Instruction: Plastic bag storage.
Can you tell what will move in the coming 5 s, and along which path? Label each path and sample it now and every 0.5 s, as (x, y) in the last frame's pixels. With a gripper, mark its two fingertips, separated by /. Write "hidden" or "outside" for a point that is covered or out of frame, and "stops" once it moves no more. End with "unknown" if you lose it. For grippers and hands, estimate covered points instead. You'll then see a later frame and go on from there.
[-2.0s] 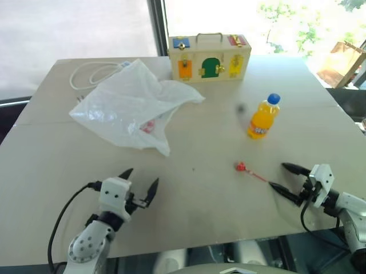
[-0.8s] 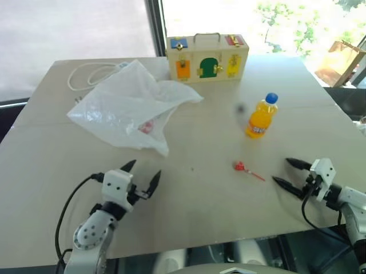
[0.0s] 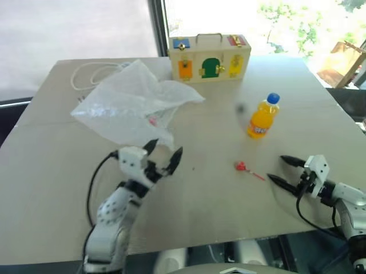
white plastic bag: (133, 105) (134, 103) (134, 104) (134, 104) (134, 104) (134, 104) (134, 104) (134, 104) (133, 104) (132, 111) (132, 119)
left gripper: (158, 138)/(182, 147) (174, 136)/(177, 137) (144, 143)/(157, 147) (185, 145)/(206, 154) (182, 146)/(202, 151) (170, 142)/(195, 144) (165, 139)/(188, 139) (168, 136)/(181, 135) (172, 132)/(174, 131) (166, 148)/(169, 147) (160, 167)/(162, 167)
right gripper: (266, 174)/(280, 156) (262, 172)/(275, 154) (260, 173)/(273, 155) (259, 173)/(271, 155) (265, 180)/(277, 160) (265, 180)/(276, 160) (265, 179)/(277, 160) (265, 177)/(278, 159) (265, 176)/(279, 158) (258, 176)/(269, 160) (249, 177)/(257, 164)

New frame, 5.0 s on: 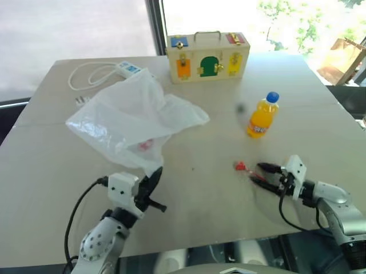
white plastic bag: (132, 119) (131, 119) (131, 119) (135, 110) (140, 109) (141, 108) (146, 107) (147, 107) (145, 107) (149, 110) (150, 112)
red lollipop: (248, 170) (223, 149) hidden (153, 83) (156, 100) (162, 104) (175, 111) (175, 111) (173, 111) hidden hidden
orange soda bottle: (262, 116) (259, 115) (258, 114) (255, 113) (252, 112) (254, 112) (259, 112) (259, 112) (248, 108) (158, 102) (170, 73)
left gripper: (160, 167)/(162, 167) (169, 159)/(171, 159) (174, 158)/(176, 159) (171, 152)/(173, 153) (161, 139)/(163, 140) (156, 133)/(158, 134) (158, 131)/(160, 133) (161, 135)/(164, 136) (161, 136)/(164, 138) (176, 133)/(178, 134) (164, 128)/(166, 129)
right gripper: (249, 177)/(257, 164) (229, 154)/(231, 149) (174, 122)/(175, 120) (161, 90)/(163, 87) (160, 102)/(167, 94) (175, 99)/(189, 80) (218, 95)/(233, 69) (246, 111)/(260, 97) (235, 107)/(248, 96) (142, 96)/(156, 87) (159, 62)/(173, 56)

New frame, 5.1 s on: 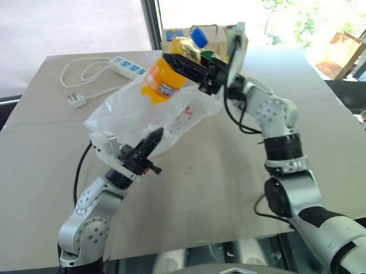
white plastic bag: (150, 113) (142, 106) (144, 102) (143, 107) (141, 107) (137, 104) (130, 96) (129, 94) (132, 89) (141, 88) (140, 82)
orange soda bottle: (172, 67) (181, 110) (182, 108) (189, 115) (187, 111) (182, 103) (178, 100) (181, 99) stops
left gripper: (161, 127)/(164, 128) (169, 130)/(171, 131) (173, 138)/(176, 140) (173, 141)/(175, 142) (154, 127)/(157, 128) (123, 103)/(126, 104) (114, 83)/(117, 83) (151, 85)/(154, 84) (163, 80)/(166, 80) (181, 89)/(184, 90) (171, 69)/(174, 71)
right gripper: (162, 55)/(176, 50) (171, 99)/(183, 94) (168, 98)/(182, 92) (173, 109)/(189, 101) (180, 106)/(196, 100) (184, 98)/(203, 96) (184, 105)/(202, 92) (187, 111)/(205, 96) (205, 113)/(225, 101) (216, 110)/(235, 101) (220, 111)/(240, 102)

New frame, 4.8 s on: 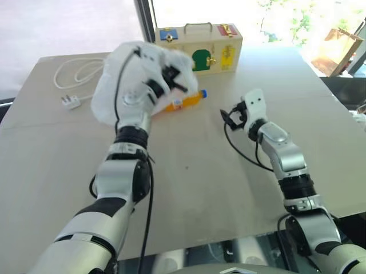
white plastic bag: (140, 82) (140, 83) (143, 86) (145, 84) (141, 91) (137, 95) (136, 111) (150, 107) (152, 109) (154, 112) (161, 109)
orange soda bottle: (182, 100) (186, 99) (185, 102) (189, 110) (196, 133) (200, 158) (208, 170) (212, 170) (223, 154) (235, 131) (262, 101)
left gripper: (177, 68)/(180, 71) (162, 70)/(165, 71) (180, 78)/(182, 80) (182, 92)/(185, 94) (167, 94)/(170, 96) (156, 105)/(158, 107) (143, 141)/(144, 144) (171, 111)/(173, 113) (152, 92)/(154, 93) (148, 105)/(151, 107) (148, 103)/(151, 105)
right gripper: (220, 110)/(240, 101) (220, 112)/(240, 104) (233, 117)/(256, 110) (231, 118)/(254, 111) (226, 122)/(247, 110) (227, 145)/(236, 119) (212, 179)/(210, 150) (211, 182)/(207, 157) (220, 166)/(221, 143) (228, 145)/(236, 121) (249, 117)/(262, 92)

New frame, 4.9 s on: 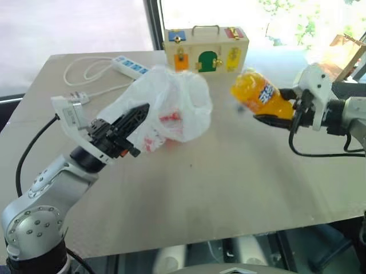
white plastic bag: (161, 108) (158, 110) (155, 112) (152, 111) (148, 115) (145, 118) (142, 121) (145, 122) (144, 121) (146, 112) (150, 109)
orange soda bottle: (267, 99) (242, 105) (216, 111) (191, 112) (175, 109) (160, 106) (157, 106) (157, 108) (157, 108) (155, 105) (154, 104)
left gripper: (148, 103)/(150, 104) (152, 105)/(155, 106) (157, 107)/(159, 108) (151, 106)/(153, 107) (129, 102)/(132, 104) (108, 99)/(110, 101) (100, 108)/(102, 110) (112, 114)/(114, 115) (115, 115)/(118, 116) (116, 115)/(118, 117) (118, 115)/(121, 117)
right gripper: (253, 116)/(268, 91) (233, 119)/(242, 95) (214, 123)/(216, 100) (193, 120)/(195, 99) (187, 116)/(194, 93) (181, 113)/(192, 87) (164, 118)/(177, 94) (169, 127)/(177, 112) (176, 119)/(179, 115) (182, 97)/(185, 93) (186, 101)/(193, 87)

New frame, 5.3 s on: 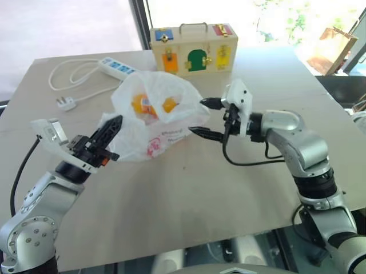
white plastic bag: (154, 115) (154, 117) (154, 117) (156, 111) (163, 97) (161, 103) (161, 104) (178, 88) (206, 68) (204, 70) (198, 71)
orange soda bottle: (156, 104) (158, 105) (160, 105) (159, 105) (159, 102) (158, 104) (159, 103) (181, 107) (215, 117) stops
left gripper: (121, 115)/(123, 116) (127, 119)/(129, 120) (129, 119)/(131, 120) (129, 113)/(131, 114) (123, 100)/(126, 102) (125, 102)/(127, 104) (124, 101)/(126, 102) (129, 56)/(131, 57) (139, 0)/(141, 0) (136, 11)/(141, 13) (100, 66)/(122, 79)
right gripper: (188, 128)/(200, 102) (182, 119)/(186, 91) (181, 119)/(179, 98) (187, 93)/(187, 90) (205, 55)/(209, 47) (187, 78)/(201, 52) (198, 58)/(204, 43) (234, 35)/(237, 25) (284, 3)/(287, 0) (278, 12)/(283, 9) (294, 63)/(309, 56)

